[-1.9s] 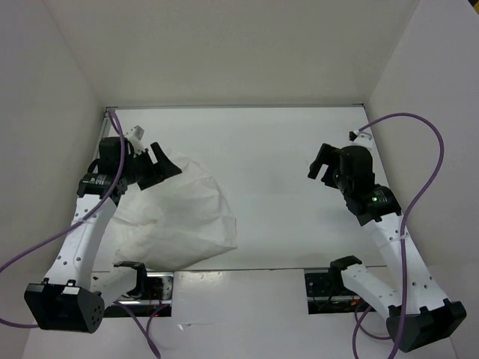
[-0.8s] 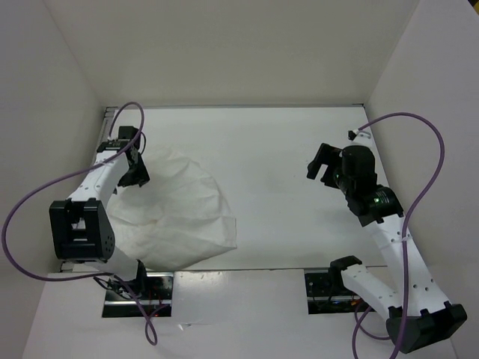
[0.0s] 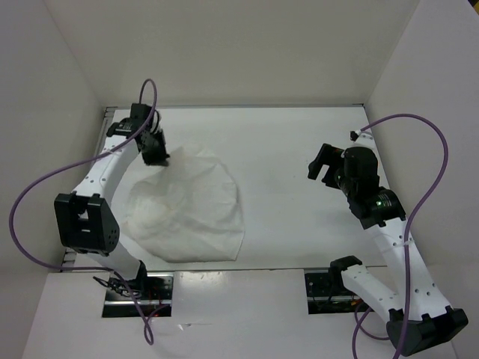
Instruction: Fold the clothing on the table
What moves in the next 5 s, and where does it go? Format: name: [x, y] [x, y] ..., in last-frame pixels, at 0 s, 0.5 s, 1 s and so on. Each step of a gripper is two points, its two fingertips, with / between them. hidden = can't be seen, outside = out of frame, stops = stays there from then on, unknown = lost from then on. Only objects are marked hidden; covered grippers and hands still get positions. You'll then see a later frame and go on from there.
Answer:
white pleated skirt: [186, 208] [262, 154] [244, 164] [253, 170] [248, 164] [235, 165] [261, 180] [277, 188] [277, 188] [277, 188] [271, 187]
robot's left gripper: [168, 165]/[168, 165] [239, 109]/[239, 109] [236, 83]/[236, 83] [244, 120]/[244, 120] [221, 71]/[221, 71] [204, 119]/[204, 119] [256, 124]/[259, 125] [238, 142]/[256, 146] [206, 146]/[224, 143] [186, 153]/[202, 147] [183, 157]/[199, 150]
robot's right gripper: [311, 165]/[337, 172] [315, 163]/[340, 172] [325, 162]/[348, 174] [326, 164]/[348, 177] [328, 168]/[350, 181] [328, 171]/[349, 184] [328, 171]/[348, 185] [309, 173]/[326, 183] [265, 174]/[286, 174] [262, 179]/[278, 172] [264, 171]/[264, 171]

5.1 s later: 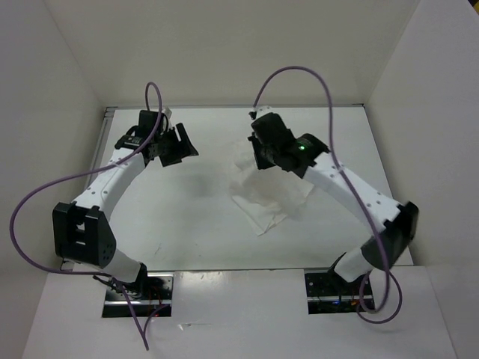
white pleated skirt: [269, 187] [266, 205] [282, 193] [283, 193] [283, 193] [292, 195] [302, 207] [270, 223] stops
robot's left gripper: [182, 160]/[197, 153] [179, 159]/[195, 151] [195, 172]/[209, 167] [215, 200]/[228, 194] [225, 194]/[233, 188] [242, 180]/[242, 180] [283, 184]/[283, 184] [218, 200]/[218, 200] stops
robot's right gripper: [260, 159]/[260, 159] [280, 138]/[280, 138] [292, 142]/[304, 147] [288, 147]/[301, 150] [291, 155]/[305, 159] [299, 155]/[313, 158] [310, 153]/[324, 158] [295, 160]/[306, 164] [269, 167]/[280, 168] [269, 165]/[280, 165] [277, 169]/[285, 168]

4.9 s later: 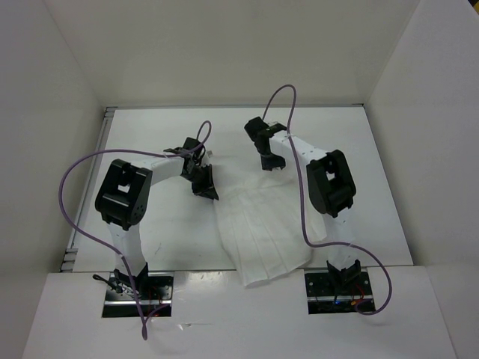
white pleated skirt: [270, 223] [264, 213] [260, 206] [258, 208] [248, 207] [228, 206] [226, 207] [225, 210] [224, 210] [242, 136] [242, 105]
robot's left gripper: [217, 199]/[217, 199] [212, 181]/[212, 181] [209, 181]/[209, 181] [206, 179]/[206, 179] [198, 176]/[198, 176] [198, 160]/[198, 160] [197, 164]/[197, 164] [193, 167]/[193, 167] [192, 166]/[192, 166] [193, 114]/[193, 114] [190, 81]/[190, 81]
robot's right gripper: [273, 169]/[282, 168] [297, 156]/[306, 156] [290, 145]/[303, 147] [283, 134]/[294, 138] [294, 183]/[294, 183] [275, 215]/[285, 216] [274, 164]/[285, 167] [267, 169]/[272, 171] [264, 169]/[264, 169] [287, 101]/[287, 101] [299, 91]/[299, 91]

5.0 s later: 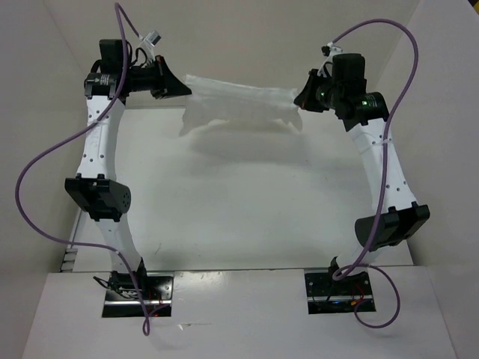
white pleated skirt: [242, 103] [246, 153] [250, 168] [249, 195] [248, 189] [248, 182] [247, 176] [245, 174] [244, 177] [244, 187] [245, 197]
robot's left gripper: [190, 90]/[190, 90] [185, 97]/[185, 97] [186, 119]/[186, 119] [179, 142]/[179, 142] [197, 150]/[197, 150] [201, 133]/[201, 133] [201, 138]/[201, 138] [198, 121]/[199, 121] [197, 146]/[197, 146] [200, 177]/[201, 177] [189, 200]/[203, 201]
robot's right gripper: [298, 100]/[298, 100] [311, 106]/[311, 106] [303, 125]/[303, 125] [318, 145]/[318, 145] [287, 145]/[287, 145] [287, 133]/[287, 133] [286, 136]/[286, 136] [285, 134]/[285, 134] [285, 144]/[285, 144] [288, 174]/[288, 174] [281, 217]/[287, 218]

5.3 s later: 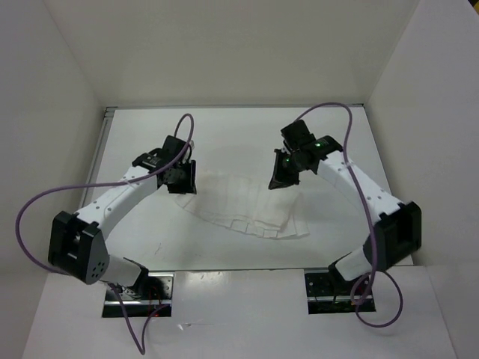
white pleated skirt: [245, 203] [245, 203] [247, 197] [251, 189] [255, 185] stops
robot's left gripper: [186, 192]/[195, 192] [184, 195]/[191, 194] [188, 200]/[196, 200] [182, 179]/[190, 181] [200, 182]/[208, 185] [208, 186]/[212, 187] [205, 181]/[205, 181] [192, 182]/[197, 180] [196, 168]/[204, 166] [205, 172]/[212, 173] [210, 174]/[211, 175]
robot's right gripper: [270, 188]/[270, 188] [263, 206]/[263, 206] [265, 204]/[265, 204] [280, 180]/[280, 180] stops

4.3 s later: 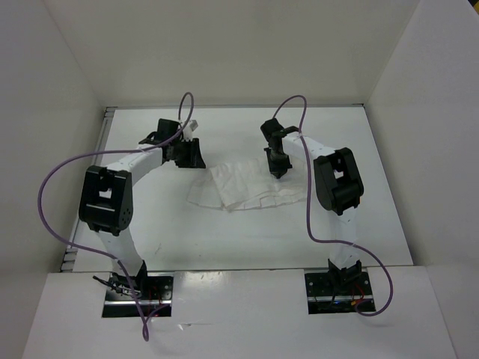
white pleated skirt: [254, 184] [254, 182] [255, 179] [255, 177] [255, 177] [255, 177] [260, 178] [267, 180] [268, 181] [260, 180] [259, 181]
robot's left gripper: [199, 167]/[206, 167] [210, 176]/[216, 178] [209, 158]/[209, 158] [200, 145]/[207, 145] [200, 145]/[215, 146] [188, 159]/[204, 158] [193, 165]/[206, 163] [219, 177]/[228, 177] [222, 180]/[222, 180] [213, 177]/[213, 177] [212, 180]/[214, 179]
robot's right gripper: [278, 177]/[278, 177] [278, 177]/[278, 177] [278, 178]/[278, 178] [277, 178]/[277, 178] [270, 164]/[279, 164] [276, 167]/[285, 167] [281, 167]/[290, 168] [281, 169]/[290, 169] [273, 167]/[274, 168] [261, 172]/[261, 172] [242, 175]/[243, 175]

